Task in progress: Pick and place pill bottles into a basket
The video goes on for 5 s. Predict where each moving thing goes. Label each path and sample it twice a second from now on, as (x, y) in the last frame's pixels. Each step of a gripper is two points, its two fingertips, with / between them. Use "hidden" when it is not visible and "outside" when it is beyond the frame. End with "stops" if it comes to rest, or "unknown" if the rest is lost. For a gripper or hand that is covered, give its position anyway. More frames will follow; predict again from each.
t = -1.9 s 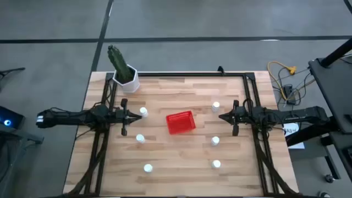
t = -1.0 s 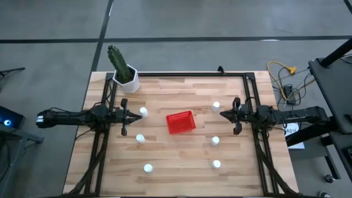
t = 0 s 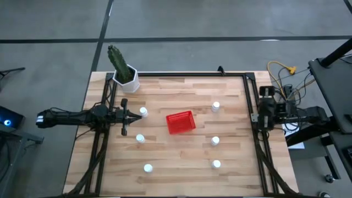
robot's right gripper: (263, 101)/(263, 101) (274, 95)/(274, 95) (270, 82)/(270, 82) (250, 75)/(250, 75) (234, 96)/(234, 96) (229, 110)/(229, 110) (227, 128)/(227, 128) (225, 136)/(225, 136) (220, 138)/(220, 138) stops

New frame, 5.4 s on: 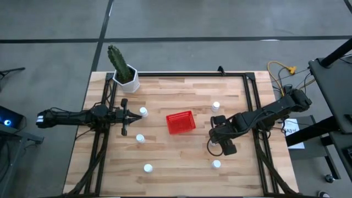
robot's right gripper: (219, 142)/(217, 136) (217, 144)/(214, 136) (216, 146)/(212, 138) (216, 145)/(213, 138) (217, 144)/(214, 136) (216, 143)/(214, 137) (216, 143)/(214, 138) (209, 137)/(207, 132) (202, 125)/(200, 120) (195, 116)/(193, 111) (189, 117)/(187, 112)

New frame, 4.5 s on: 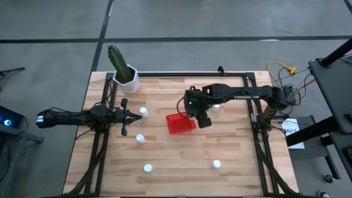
robot's right gripper: (195, 116)/(193, 111) (189, 117)/(187, 112) (189, 116)/(187, 111) (189, 117)/(187, 112) (189, 117)/(187, 112) (189, 118)/(188, 113) (189, 117)/(187, 111) (190, 116)/(188, 111) (187, 118)/(185, 113) (180, 124)/(177, 119) (177, 125)/(175, 120)

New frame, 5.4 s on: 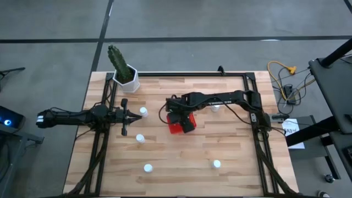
robot's right gripper: (180, 123)/(178, 118) (182, 123)/(180, 118) (183, 123)/(181, 118) (184, 122)/(182, 117) (187, 122)/(185, 117) (187, 121)/(185, 116) (187, 121)/(185, 116) (184, 122)/(182, 118) (186, 124)/(184, 119) (200, 121)/(199, 116) (211, 116)/(210, 111)

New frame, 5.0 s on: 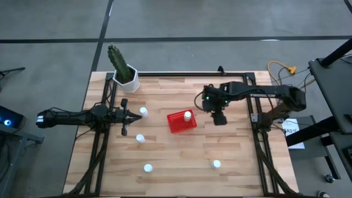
white pill bottle: hidden (216, 107) (216, 107) (216, 107) (216, 107) (216, 107) (216, 107) (216, 107) (210, 108) (201, 117) (195, 122)
robot's right gripper: (211, 116)/(210, 111) (216, 110)/(215, 102) (215, 110)/(214, 100) (215, 110)/(214, 101) (215, 109)/(214, 101) (215, 109)/(214, 102) (215, 109)/(214, 103) (215, 108)/(215, 104) (209, 112)/(208, 107) (201, 118)/(200, 113) (193, 123)/(192, 118)

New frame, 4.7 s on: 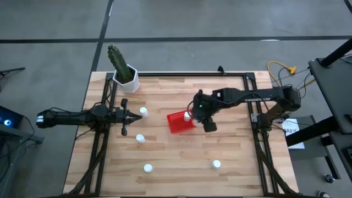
white pill bottle: (197, 121) (193, 122) (192, 123) (190, 124) (190, 124) (190, 124) (190, 124) (190, 124) hidden hidden (190, 123)
robot's right gripper: (198, 121)/(197, 116) (192, 122)/(191, 118) (192, 123)/(190, 119) (191, 125)/(189, 120) (191, 125)/(189, 120) (191, 125)/(189, 120) (192, 126)/(190, 120) (192, 125)/(190, 120) (187, 124)/(185, 118) (182, 124)/(181, 118) (180, 124)/(178, 118)

